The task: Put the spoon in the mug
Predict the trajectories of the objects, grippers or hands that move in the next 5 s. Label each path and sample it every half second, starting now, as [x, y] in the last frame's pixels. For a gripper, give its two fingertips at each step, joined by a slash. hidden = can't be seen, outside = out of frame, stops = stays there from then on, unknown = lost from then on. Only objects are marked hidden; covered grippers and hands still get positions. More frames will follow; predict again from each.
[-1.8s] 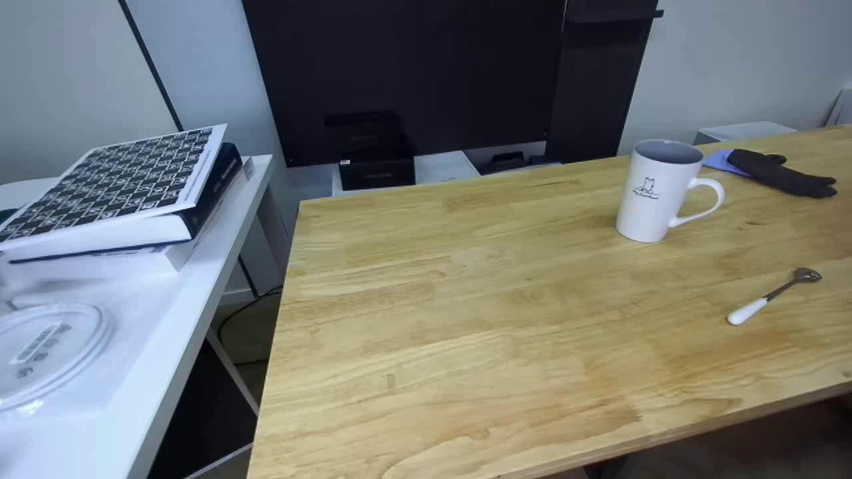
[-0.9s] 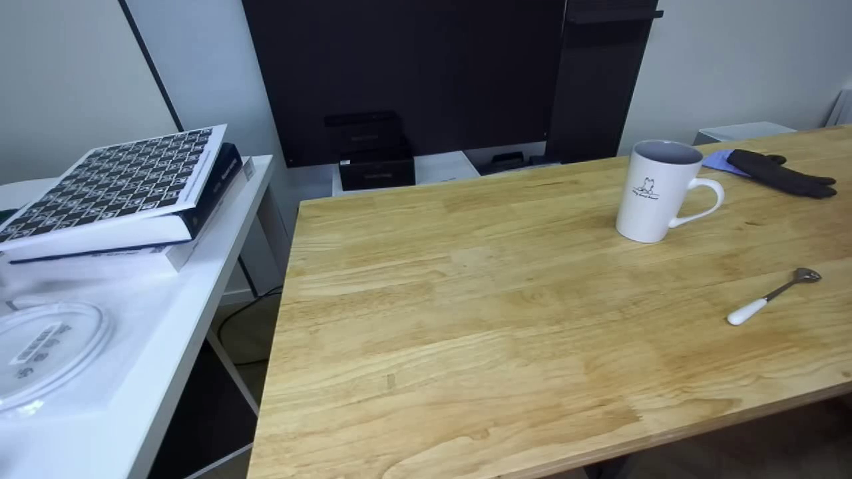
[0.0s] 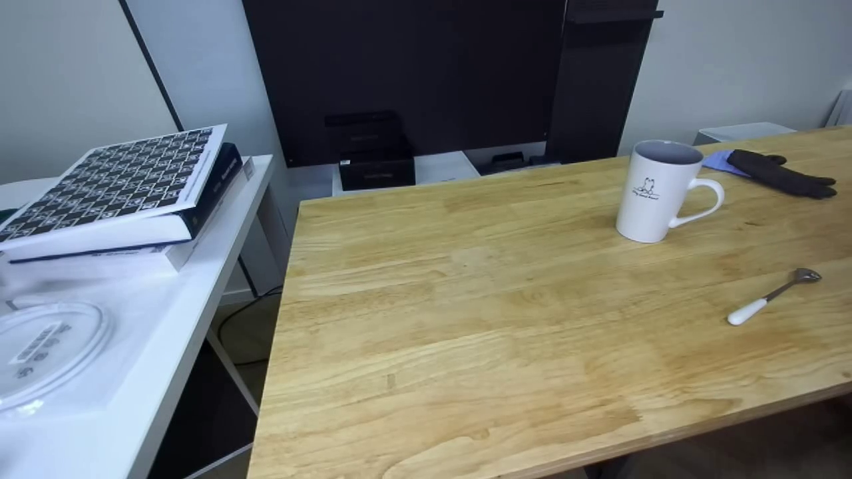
gripper: outside outside outside/[828, 191] outside/[735, 167] [818, 189]/[710, 167] [821, 189]/[712, 168] outside/[751, 196] [827, 237]/[721, 212] [818, 282]/[717, 251] [802, 308]/[706, 273] [783, 322]/[699, 285]

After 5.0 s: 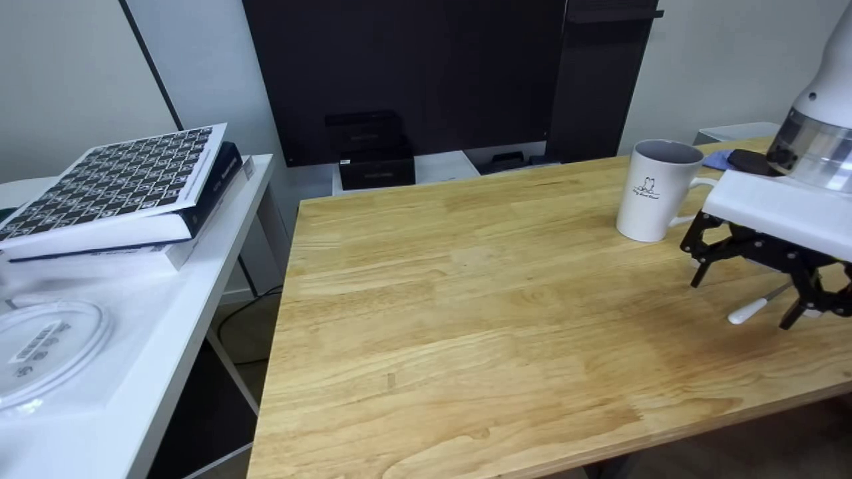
metal spoon with white handle: [775, 295] [766, 290] [747, 277] [742, 217] [739, 150] [734, 88] [696, 93] [665, 109] [649, 125] [650, 139] [654, 165]
gripper: [783, 322]/[699, 285] [751, 312]/[713, 293] [739, 298]/[727, 293] [745, 252]/[731, 249] [751, 163]/[736, 162] [736, 92]/[720, 91] [701, 85]/[687, 83] [665, 104]/[653, 102] [648, 120]/[636, 117] [646, 136]/[636, 133] [664, 144]/[627, 133]

